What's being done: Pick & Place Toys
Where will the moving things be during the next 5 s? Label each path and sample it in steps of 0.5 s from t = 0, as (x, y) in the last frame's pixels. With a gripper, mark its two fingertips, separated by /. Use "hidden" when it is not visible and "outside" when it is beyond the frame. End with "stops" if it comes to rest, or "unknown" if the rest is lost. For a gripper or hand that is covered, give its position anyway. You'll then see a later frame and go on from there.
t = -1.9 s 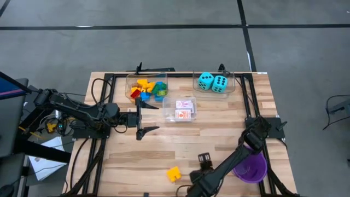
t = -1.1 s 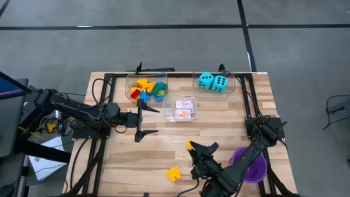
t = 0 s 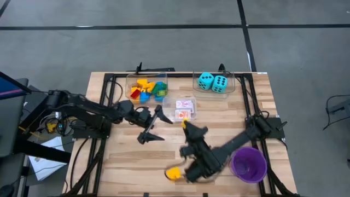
small yellow block: (185, 123) (171, 125) (144, 144) hidden hidden (191, 134) (204, 123) (192, 125) (173, 129) (168, 133) (165, 133)
robot's left gripper: (173, 124)/(165, 139) (149, 117)/(142, 134) (141, 101)/(140, 118) (141, 99)/(142, 116) (143, 100)/(144, 117) (144, 101)/(145, 117) (148, 102)/(149, 119) (165, 118)/(165, 135) (164, 127)/(168, 137) (166, 127)/(169, 136) (166, 125)/(170, 134)
robot's right gripper: (183, 124)/(184, 122) (173, 119)/(177, 116) (144, 145)/(146, 140) (140, 159)/(139, 153) (161, 183)/(158, 177) (190, 140)/(188, 134) (204, 123)/(205, 117) (194, 130)/(193, 124) (174, 130)/(173, 125) (169, 134)/(168, 128) (164, 135)/(164, 130)

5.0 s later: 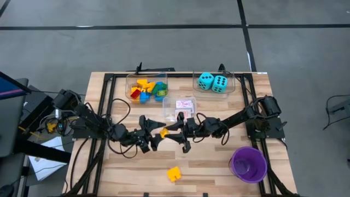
small yellow block: (165, 133) (164, 133) (162, 124) (160, 115) (155, 96) (156, 93) (149, 90) hidden hidden hidden (149, 95)
robot's left gripper: (166, 125)/(170, 134) (167, 127)/(169, 130) (167, 126)/(168, 129) (161, 111)/(163, 114) (152, 91)/(154, 93) (158, 89)/(160, 92) (150, 83)/(152, 85) (143, 86)/(145, 88) stops
robot's right gripper: (164, 135)/(164, 130) (164, 135)/(164, 129) (164, 137)/(163, 130) (163, 139)/(162, 128) (164, 140)/(162, 130) (164, 143)/(162, 132) (165, 145)/(162, 135) stops

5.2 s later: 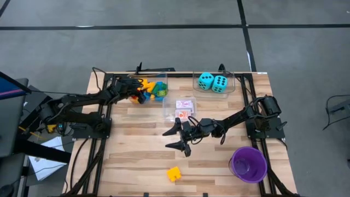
robot's left gripper: (142, 84)/(146, 89) (142, 83)/(146, 88) (144, 83)/(148, 88) (152, 93)/(154, 100) (153, 102)/(152, 112) (153, 103)/(152, 115) stops
robot's right gripper: (165, 145)/(162, 135) (171, 160)/(165, 149) (166, 170)/(160, 158) (166, 165)/(162, 154) (174, 187)/(168, 175) (173, 188)/(167, 175) (174, 191)/(167, 174) (173, 186)/(167, 170) (175, 182)/(168, 168) (177, 179)/(170, 165) (178, 177)/(171, 164)

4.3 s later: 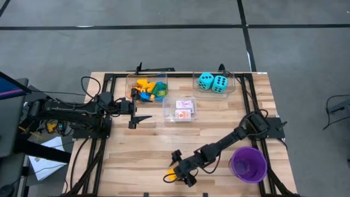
large yellow block: (173, 174) (172, 174) (172, 173) (172, 173) (171, 160) (176, 132) (179, 117) (178, 116) (175, 115) (173, 114) (172, 114)
robot's left gripper: (153, 102)/(152, 116) (153, 102)/(152, 116) (153, 102)/(152, 116) (153, 102)/(152, 116) (153, 102)/(152, 116) (153, 102)/(152, 116) (158, 108)/(156, 120) (166, 103)/(167, 114) (166, 105)/(167, 113) (170, 109)/(169, 118) (172, 111)/(172, 119)
robot's right gripper: (177, 180)/(170, 167) (178, 178)/(171, 165) (178, 176)/(171, 164) (178, 177)/(172, 168) (175, 168)/(171, 159) (179, 134)/(179, 128) (183, 120)/(184, 115) (182, 120)/(182, 115) (177, 121)/(178, 115) (174, 118)/(175, 111) (174, 118)/(174, 111)

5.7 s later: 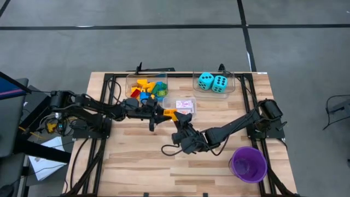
large yellow block: (170, 114) (160, 106) (150, 97) (144, 92) (142, 93) stops
robot's left gripper: (172, 114)/(172, 118) (172, 113)/(172, 117) (166, 107)/(167, 110) (139, 89)/(142, 92) (139, 85)/(143, 87) (141, 85)/(145, 87) (138, 83)/(145, 86) (142, 84)/(147, 89) (143, 94)/(143, 94) (146, 116)/(146, 116) (142, 122)/(142, 122)
robot's right gripper: (174, 118)/(174, 111) (173, 122)/(174, 113) (178, 122)/(180, 114) (184, 120)/(189, 110) (184, 119)/(189, 110) (184, 119)/(189, 110) (184, 119)/(189, 110) (187, 117)/(193, 107) (189, 114)/(196, 105) (187, 117)/(194, 106) (186, 119)/(193, 108)

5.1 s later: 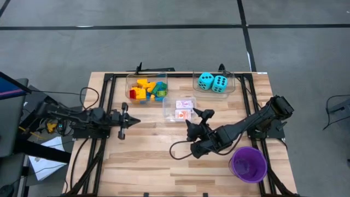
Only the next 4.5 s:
robot's left gripper: (141, 121)/(141, 121) (137, 116)/(137, 116) (138, 114)/(138, 114) (140, 115)/(140, 115) stops
robot's right gripper: (186, 119)/(193, 108) (186, 121)/(192, 110) (180, 126)/(186, 114) (162, 141)/(162, 134) (167, 141)/(167, 141) (199, 133)/(199, 133) (209, 130)/(209, 130) (212, 126)/(212, 126) (218, 125)/(218, 125) (219, 122)/(219, 122)

